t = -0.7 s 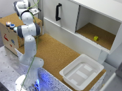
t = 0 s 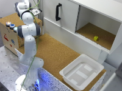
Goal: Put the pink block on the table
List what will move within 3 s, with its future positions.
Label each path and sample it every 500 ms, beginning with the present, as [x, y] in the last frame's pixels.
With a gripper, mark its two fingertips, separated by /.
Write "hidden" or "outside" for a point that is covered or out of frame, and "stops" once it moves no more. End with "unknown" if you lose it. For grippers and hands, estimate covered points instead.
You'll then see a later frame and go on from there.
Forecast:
pink block: hidden hidden [35, 23] [38, 28] [43, 36] [47, 42] [50, 45]
gripper: [30, 19]/[27, 21] [31, 19]/[29, 20] [36, 19]/[33, 19] [40, 25]/[37, 25] [45, 33]/[42, 33] [49, 41]/[46, 40] [53, 44]/[51, 43]

